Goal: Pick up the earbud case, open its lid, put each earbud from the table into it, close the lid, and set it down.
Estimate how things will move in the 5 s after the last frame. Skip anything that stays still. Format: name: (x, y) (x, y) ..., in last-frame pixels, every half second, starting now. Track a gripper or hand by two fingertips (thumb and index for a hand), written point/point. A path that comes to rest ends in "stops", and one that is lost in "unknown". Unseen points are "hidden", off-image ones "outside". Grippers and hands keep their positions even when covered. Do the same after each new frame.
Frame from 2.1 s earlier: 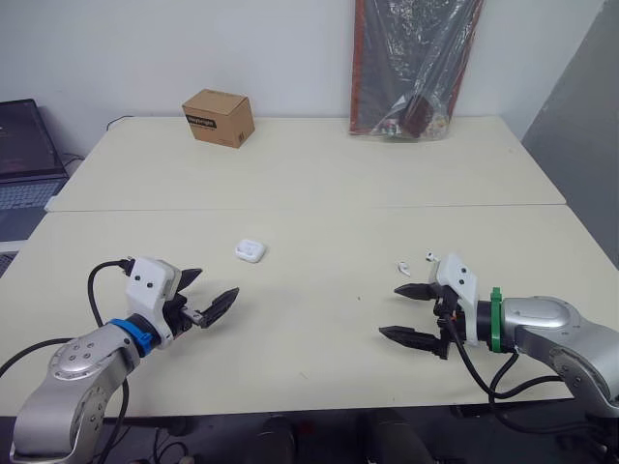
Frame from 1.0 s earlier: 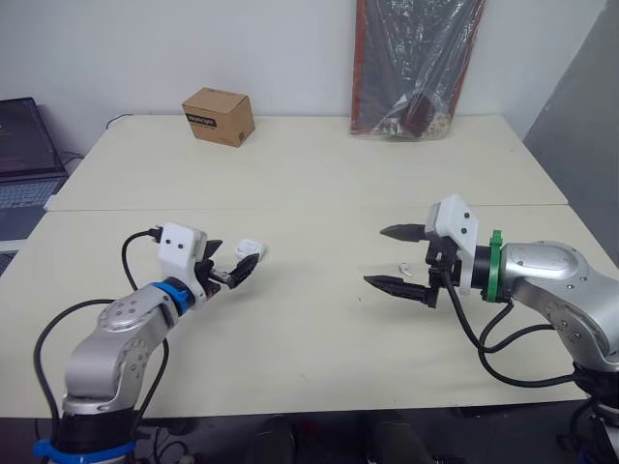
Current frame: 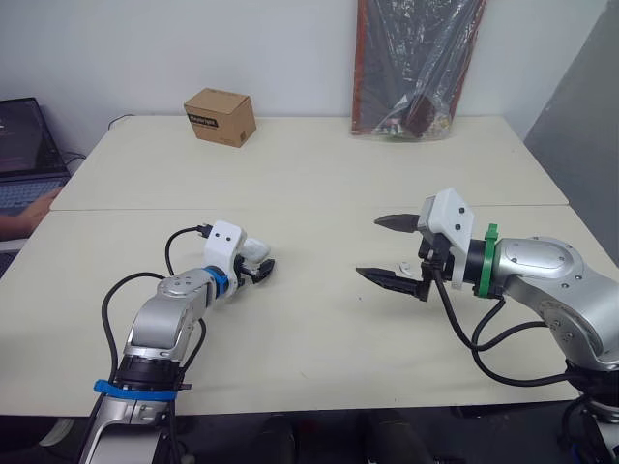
white earbud case: (253, 250) (255, 250) (257, 250) (258, 250) (292, 220) (331, 224) (334, 220) (340, 217) (342, 219) (343, 232) (339, 255)
left gripper: (242, 248)/(275, 260) (244, 246)/(274, 259) (246, 244)/(274, 258) (248, 242)/(274, 257) (285, 204)/(302, 236) (330, 202)/(336, 246) (334, 198)/(340, 242) (340, 195)/(345, 241) (330, 201)/(339, 247) (316, 216)/(326, 260) (321, 233)/(325, 263)
right gripper: (373, 221)/(356, 270) (373, 224)/(356, 270) (373, 227)/(355, 270) (373, 230)/(355, 271) (363, 233)/(346, 253) (341, 235)/(329, 240) (334, 230)/(324, 231) (336, 229)/(326, 229) (339, 229)/(331, 230) (342, 235)/(335, 244) (344, 246)/(337, 269)
human hand: (46, 194)/(62, 188) outside outside outside outside outside outside outside outside (19, 177)/(35, 183) outside

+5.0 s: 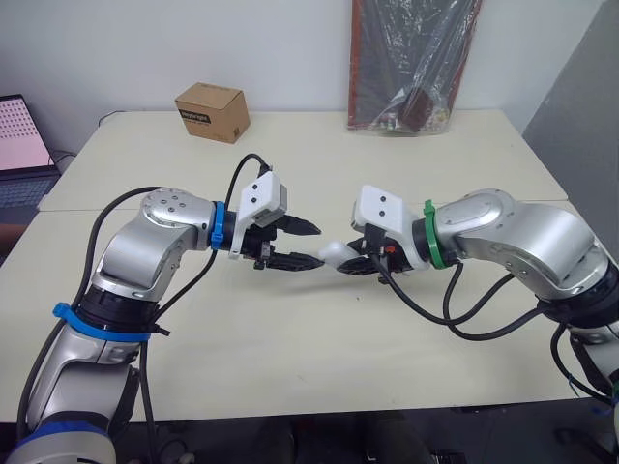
white earbud case: (339, 255) (336, 255) (334, 254) (335, 255) (325, 248) (322, 244) (323, 240) (321, 240) (317, 247) (310, 241) (299, 226)
left gripper: (321, 233)/(325, 263) (329, 238)/(330, 271) (328, 243)/(332, 263) (328, 245)/(332, 264) (316, 239)/(323, 255) (312, 234)/(320, 252) (312, 231)/(320, 250) (310, 231)/(318, 251) (306, 241)/(315, 259) (298, 239)/(309, 255) (287, 225)/(299, 240)
right gripper: (344, 246)/(337, 269) (341, 246)/(334, 268) (339, 246)/(331, 268) (339, 246)/(331, 269) (333, 233)/(328, 264) (328, 226)/(320, 257) (329, 220)/(318, 248) (329, 223)/(317, 250) (328, 220)/(317, 245) (345, 220)/(334, 244) (372, 225)/(362, 249)

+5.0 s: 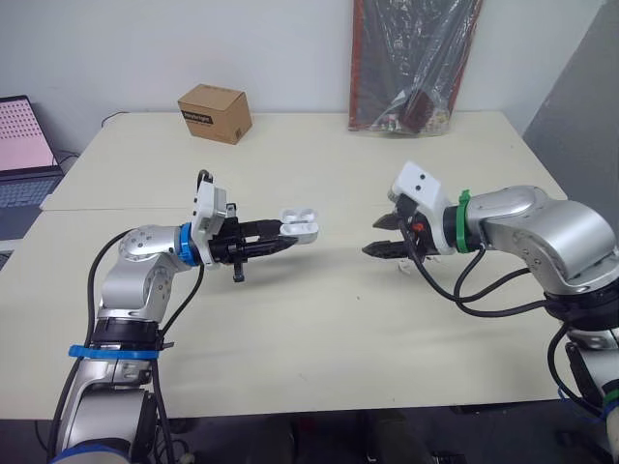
white earbud case: (299, 226) (306, 222) (309, 222) (309, 225) (309, 226) stops
left gripper: (287, 225)/(299, 240) (293, 220)/(306, 236) (295, 220)/(309, 237) (295, 223)/(309, 239) (295, 224)/(309, 241) stops
right gripper: (372, 225)/(362, 249) (392, 247)/(381, 268) (401, 257)/(392, 274) (404, 261)/(397, 272) (409, 268)/(402, 282) (415, 275)/(408, 294) (421, 282)/(414, 306) (418, 281)/(416, 306) (416, 279)/(419, 306) (415, 282)/(417, 301) (413, 285)/(415, 295)

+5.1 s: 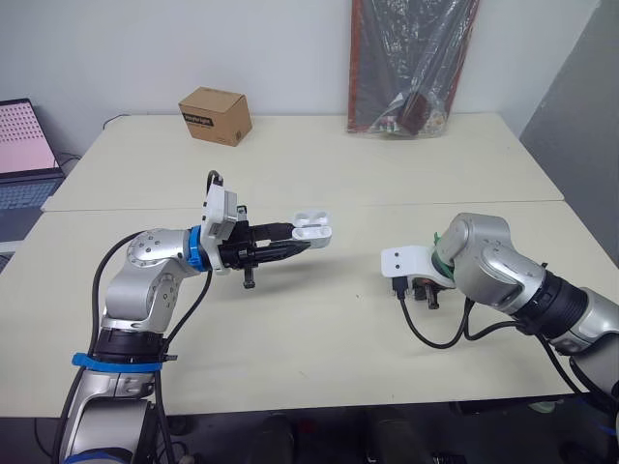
white earbud case: (311, 230) (312, 229) (319, 223) (327, 213) (333, 204) (335, 200) (343, 182) (349, 167) (346, 166) (339, 172) (320, 199)
white earbud: hidden (384, 287) (360, 238) (341, 197) (337, 185) (336, 182) (335, 177) (342, 164) hidden (330, 178) (311, 201)
left gripper: (298, 227)/(311, 244) (298, 228)/(311, 244) (306, 223)/(319, 237) (315, 213)/(329, 226) (321, 204)/(335, 216) (323, 200)/(338, 212) (331, 186)/(345, 198) (337, 172)/(352, 184) (334, 170)/(349, 181) (326, 177)/(342, 189) (305, 199)/(320, 214)
right gripper: (413, 285)/(415, 294) (394, 283)/(394, 294) (359, 233)/(355, 242) (342, 192)/(335, 198) (339, 180)/(331, 185) (338, 177)/(329, 181) (337, 173)/(327, 176) (344, 160)/(334, 163) (344, 159)/(331, 165) (346, 142)/(323, 157) (359, 189)/(349, 214)

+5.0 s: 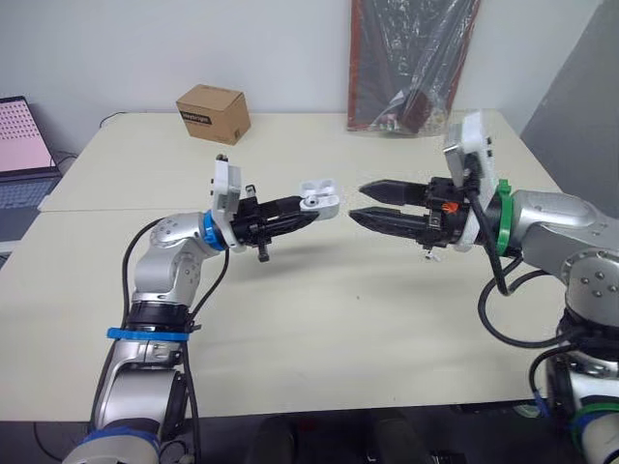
white earbud case: (320, 199) (317, 204) (313, 209) (311, 214) (312, 214) (315, 215) (317, 215) stops
white earbud: (311, 201) (308, 206) (305, 210) (302, 214) (303, 214) (306, 215) (307, 215) stops
white earbud: (431, 257) (431, 257) (431, 257) (432, 257) (432, 257) (432, 286) (431, 291) hidden hidden hidden hidden
left gripper: (305, 199)/(320, 214) (301, 204)/(317, 219) (298, 208)/(313, 224) (295, 212)/(311, 228) (297, 213)/(312, 228) (299, 213)/(315, 228) (301, 213)/(317, 228) stops
right gripper: (359, 189)/(349, 214) (385, 211)/(376, 231) (411, 232)/(403, 249) (432, 250)/(425, 263) (433, 253)/(427, 261) (432, 280)/(429, 291) (433, 283)/(432, 300) (436, 284)/(437, 307) (429, 284)/(432, 302) (426, 285)/(428, 294) (424, 281)/(424, 290)

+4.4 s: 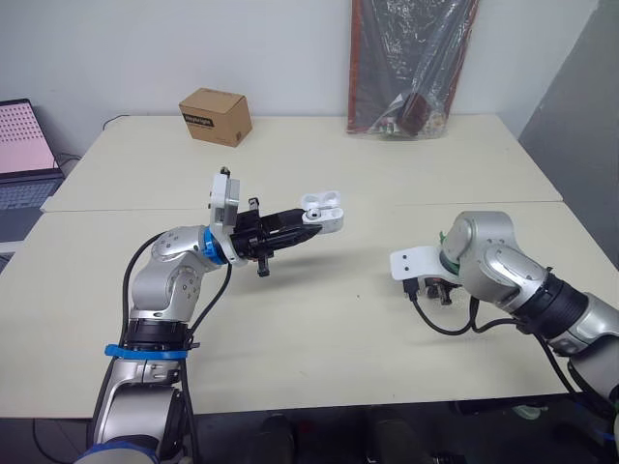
white earbud case: (323, 213) (321, 212) (319, 212) (319, 212) (323, 214) (330, 215) (333, 215) stops
white earbud: (313, 214) (312, 214) (310, 214) (310, 214) (314, 216) (321, 216) (324, 215) stops
white earbud: hidden hidden hidden (409, 256) (380, 212) (361, 195) (351, 193) (348, 200) (344, 207) stops
left gripper: (308, 212)/(323, 227) (306, 212)/(321, 227) (305, 212)/(319, 226) (305, 213)/(319, 227) (309, 215)/(324, 228) (316, 215)/(330, 229) (318, 214)/(333, 229) (319, 213)/(333, 228) stops
right gripper: (427, 286)/(428, 295) (425, 282)/(424, 291) (423, 278)/(420, 287) (409, 251)/(402, 259) (381, 206)/(371, 214) (361, 188)/(351, 198) (351, 185)/(342, 196) (347, 192)/(339, 204) (343, 199)/(337, 211) (348, 188)/(341, 202) (357, 165)/(352, 175)

